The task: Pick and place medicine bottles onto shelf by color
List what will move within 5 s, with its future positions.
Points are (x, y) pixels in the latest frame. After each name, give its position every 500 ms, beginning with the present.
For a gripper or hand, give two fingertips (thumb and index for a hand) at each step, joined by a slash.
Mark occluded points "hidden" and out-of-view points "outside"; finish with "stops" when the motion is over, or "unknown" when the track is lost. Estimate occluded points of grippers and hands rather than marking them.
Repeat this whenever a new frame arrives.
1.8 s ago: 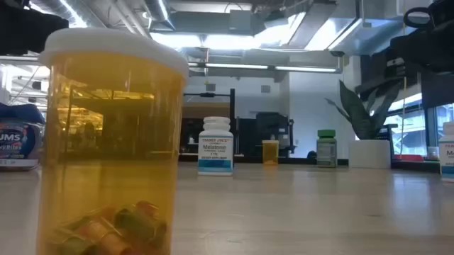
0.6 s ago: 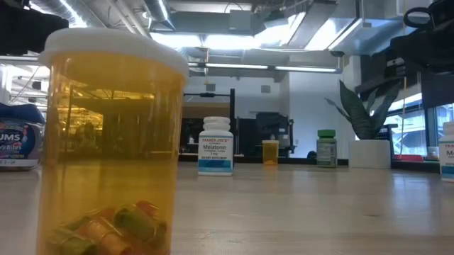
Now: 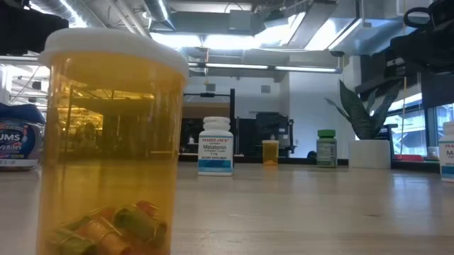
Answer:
robot's left gripper: (65, 21)/(60, 19) (66, 6)/(62, 4) outside outside (25, 28)/(24, 24) (33, 27)/(32, 24) (35, 28)/(35, 25) (8, 44)/(9, 41) (25, 49)/(26, 47) (25, 49)/(26, 47) (19, 50)/(21, 47)
robot's right gripper: (393, 43)/(391, 44) (393, 43)/(391, 44) (393, 43)/(391, 44) (393, 43)/(391, 44) (431, 25)/(428, 26) (442, 21)/(439, 21) (397, 44)/(395, 45) (384, 41)/(382, 42) (379, 30)/(377, 31) stops

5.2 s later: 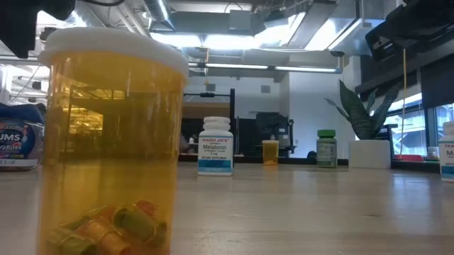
blue-lidded Tums bottle: (11, 137) (11, 137) (11, 137) (11, 137) (11, 137) (11, 137) (11, 137) (11, 137) (13, 135) (29, 111) (62, 70)
hand on the left: outside outside (261, 159)/(259, 166) (239, 157)/(237, 165) (199, 152)/(197, 159) outside outside outside outside outside outside
hand on the right: outside outside (305, 159)/(307, 165) (322, 132)/(328, 136) (326, 37)/(338, 23) (248, 153)/(252, 161) outside outside outside outside outside
robot's left gripper: (25, 56)/(31, 48) (28, 68)/(30, 49) (31, 86)/(35, 77) (25, 94)/(27, 89) (23, 102)/(23, 100) (22, 109)/(18, 111) (17, 123)/(14, 127) (17, 123)/(15, 127) (18, 124)/(16, 126) (39, 108)/(40, 107) (71, 52)/(76, 44)

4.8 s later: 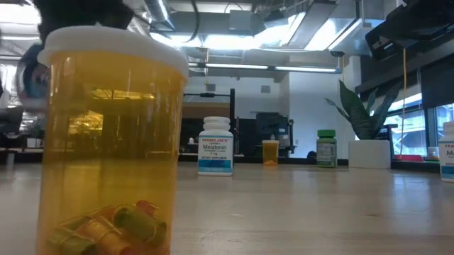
blue-lidded Tums bottle: (48, 78) (83, 57) (118, 37) hidden hidden hidden hidden hidden hidden hidden hidden
robot's left gripper: (62, 74)/(65, 66) (95, 31)/(102, 22) (121, 35)/(132, 29) (117, 53)/(128, 51) (116, 79)/(126, 79) (110, 80)/(120, 81) (109, 80)/(120, 81) (109, 80)/(120, 81) (109, 80)/(119, 81) (112, 81)/(122, 81) (112, 81)/(122, 81)
robot's right gripper: (379, 30)/(377, 31) (379, 30)/(377, 31) (354, 30)/(353, 31) (345, 35)/(345, 36) (345, 36)/(345, 36) (340, 42)/(340, 42) (340, 47)/(339, 48) stops

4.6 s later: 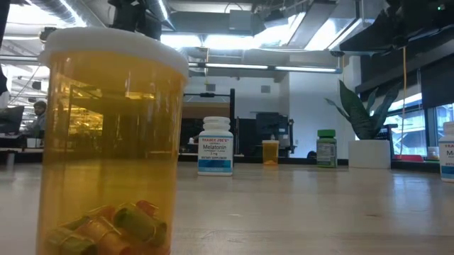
robot's left gripper: (111, 81)/(122, 81) (113, 81)/(123, 80) (110, 81)/(123, 81) (116, 72)/(129, 70) (137, 57)/(149, 53) (138, 63)/(149, 61) (120, 78)/(128, 83) (119, 78)/(124, 85) (118, 83)/(119, 84) (115, 84)/(115, 84) (111, 85)/(111, 85)

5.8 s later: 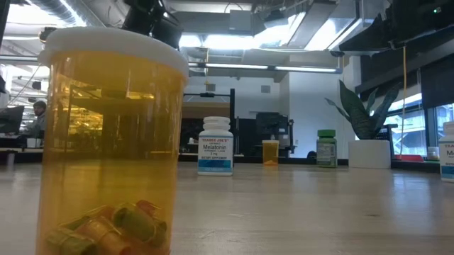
robot's left gripper: (107, 86)/(108, 86) (107, 87)/(107, 87) (110, 88)/(110, 88) (114, 89)/(114, 89) (112, 89)/(112, 89) (113, 90)/(113, 90) (113, 91)/(113, 91) (114, 91)/(114, 91) (122, 89)/(122, 89) (145, 75)/(145, 75) (128, 40)/(128, 40)
robot's right gripper: (339, 48)/(339, 48) (339, 48)/(339, 48) (339, 48)/(339, 48) (339, 48)/(339, 48) (339, 49)/(339, 49) (340, 49)/(340, 49) (340, 49)/(340, 49) (340, 49)/(340, 49) (339, 48)/(339, 48) (336, 35)/(336, 36) (335, 20)/(335, 21)

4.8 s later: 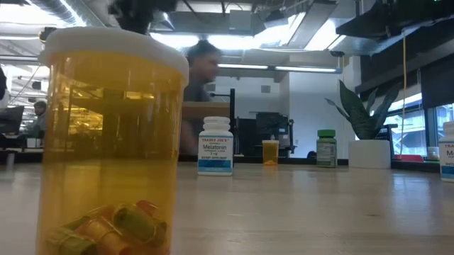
hand on the left: outside outside (248, 159)/(243, 164) outside outside outside outside outside outside outside (344, 128)/(339, 135)
robot's left gripper: (138, 55)/(138, 55) (108, 20)/(108, 20) outside outside outside outside outside (108, 6)/(108, 6) (109, 6)/(109, 6) (114, 3)/(114, 3) (118, 1)/(118, 1)
robot's right gripper: (336, 30)/(336, 30) (340, 5)/(340, 5) (343, 15)/(343, 15) outside/(322, 8) outside/(297, 12) (271, 41)/(265, 54) (242, 86)/(237, 92) (241, 88)/(237, 94) (241, 88)/(237, 94) (240, 87)/(237, 94) (235, 79)/(231, 89)

